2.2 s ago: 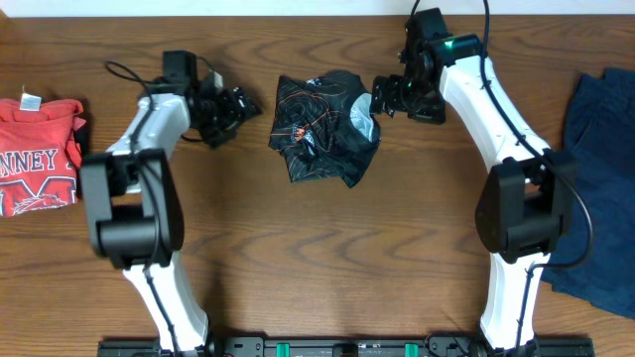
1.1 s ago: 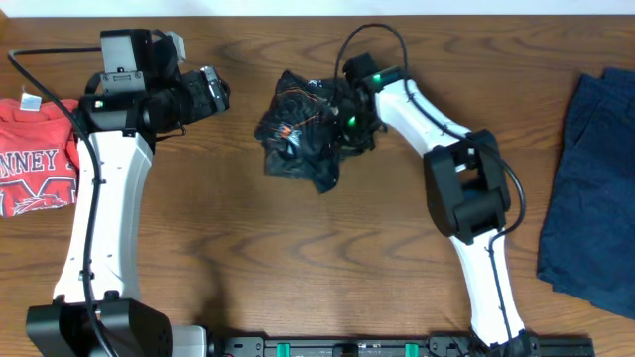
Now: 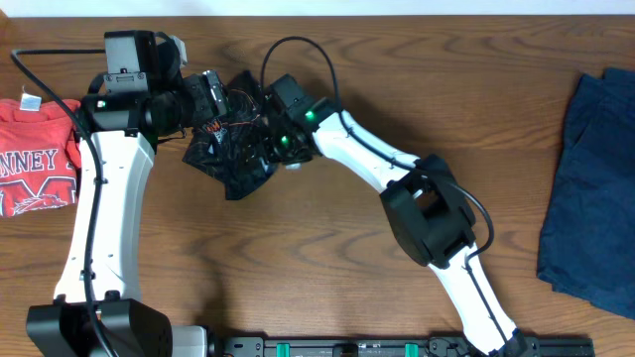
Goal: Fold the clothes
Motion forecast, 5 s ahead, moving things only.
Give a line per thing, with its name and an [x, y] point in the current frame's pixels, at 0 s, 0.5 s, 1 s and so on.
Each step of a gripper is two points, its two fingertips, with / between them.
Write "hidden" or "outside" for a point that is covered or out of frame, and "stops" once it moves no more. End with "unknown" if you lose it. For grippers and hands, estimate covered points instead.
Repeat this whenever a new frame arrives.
black patterned garment: [238, 136] [242, 135] [246, 135] [247, 135] [247, 135] [247, 135] [245, 133] [235, 124] [224, 114] [217, 108] [225, 108]
robot's left gripper: [192, 106]/[231, 93] [191, 108]/[230, 95] [227, 121]/[276, 122] [241, 120]/[281, 140] [277, 121]/[311, 150] [272, 143]/[300, 174] [241, 131]/[268, 161] [228, 124]/[256, 152] [224, 113]/[242, 142] [227, 131]/[227, 132] [241, 134]/[241, 134]
robot's right gripper: [243, 163]/[280, 159] [271, 124]/[312, 121] [397, 43]/[439, 56] [397, 63]/[439, 71] [395, 65]/[438, 72] [395, 71]/[438, 77] [395, 72]/[437, 77] [394, 71]/[437, 76] [394, 75]/[436, 80] [394, 83]/[436, 89] [395, 84]/[437, 90]

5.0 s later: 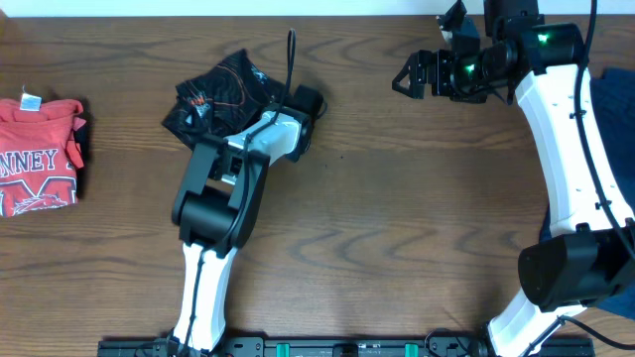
black patterned garment: [225, 108] [234, 107] [154, 101] hidden hidden hidden hidden hidden hidden hidden hidden
robot's left gripper: [241, 134]/[241, 134] [211, 92]/[212, 93] [128, 73]/[129, 73] [1, 78]/[3, 79] outside outside outside outside [15, 98]/[17, 98] outside outside
robot's right gripper: [395, 84]/[437, 90] [397, 86]/[440, 90] [398, 88]/[441, 92] [389, 92]/[432, 94] [364, 100]/[407, 97] [351, 107]/[394, 102] [349, 106]/[393, 101] [347, 107]/[390, 103] [348, 111]/[391, 108] [349, 114]/[391, 109] [335, 115]/[377, 107]

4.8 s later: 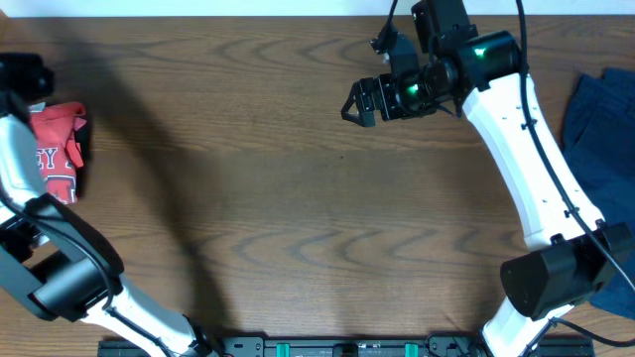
black patterned garment: hidden hidden hidden [38, 121] [39, 124] [40, 128] [42, 131] stops
robot's left gripper: outside outside [11, 134]/[12, 133] [9, 143]/[32, 136] [52, 137]/[63, 134] [52, 130]/[68, 125] [28, 136]/[77, 119] [15, 140]/[65, 122] [44, 133]/[92, 118] [23, 116]/[47, 108] [28, 130]/[33, 128]
robot's right gripper: [343, 113]/[385, 106] [333, 119]/[375, 110] [334, 122]/[376, 114] [336, 126]/[378, 118] [338, 131]/[380, 123] [339, 134]/[382, 126] [340, 135]/[382, 127] [339, 137]/[382, 129] [338, 139]/[381, 131] [336, 138]/[379, 129] [328, 144]/[370, 133]

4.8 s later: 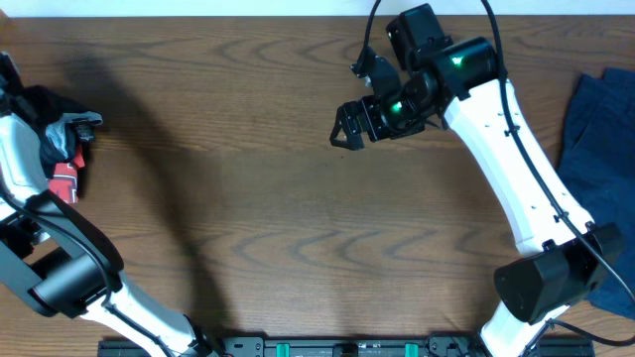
robot's left gripper: [28, 111]/[33, 110] [11, 176]/[12, 175] [9, 182]/[10, 181] outside outside [129, 160]/[131, 160] [189, 239]/[190, 239] [213, 250]/[225, 261] [190, 228]/[248, 278] [188, 224]/[248, 275] [134, 188]/[198, 198]
robot's right gripper: [333, 140]/[375, 131] [327, 145]/[369, 134] [327, 144]/[369, 133] [333, 146]/[376, 135] [368, 104]/[414, 88] [400, 71]/[453, 39] [486, 89]/[577, 40] [496, 109]/[588, 62] [495, 113]/[586, 67] [492, 150]/[575, 105] [492, 150]/[575, 106]

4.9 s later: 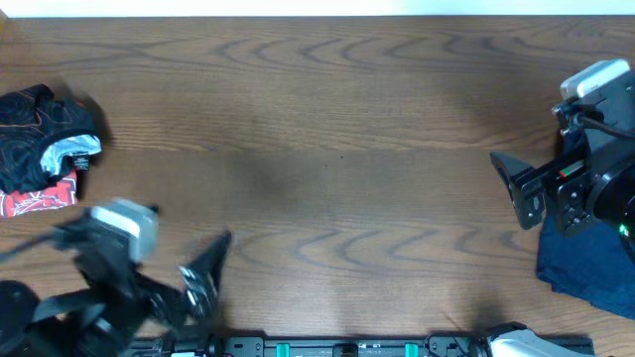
robot's left gripper: [158, 202]/[226, 230] [75, 176]/[80, 174] [36, 235]/[67, 221] [108, 219]/[158, 194] [156, 210]/[211, 205] [174, 209]/[226, 208] stops
robot's right gripper: [492, 150]/[575, 106] [493, 150]/[575, 106] [493, 150]/[575, 106] [493, 150]/[575, 106] [493, 150]/[575, 106] [493, 150]/[576, 106] [493, 150]/[576, 106] [493, 150]/[576, 106] [493, 150]/[576, 106] [496, 149]/[579, 104] [540, 169]/[621, 137]

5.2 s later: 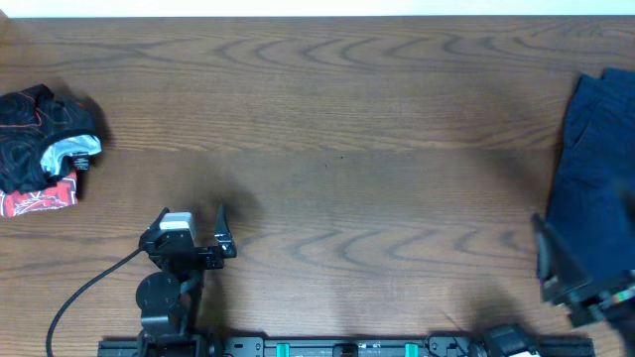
robot's right gripper: [532, 205]/[608, 175] [455, 226]/[503, 200] [439, 222]/[471, 205] [437, 215]/[465, 204] [472, 200]/[495, 199] [466, 202]/[495, 197] [436, 211]/[461, 200] [432, 213]/[466, 198] [423, 217]/[473, 194] stops

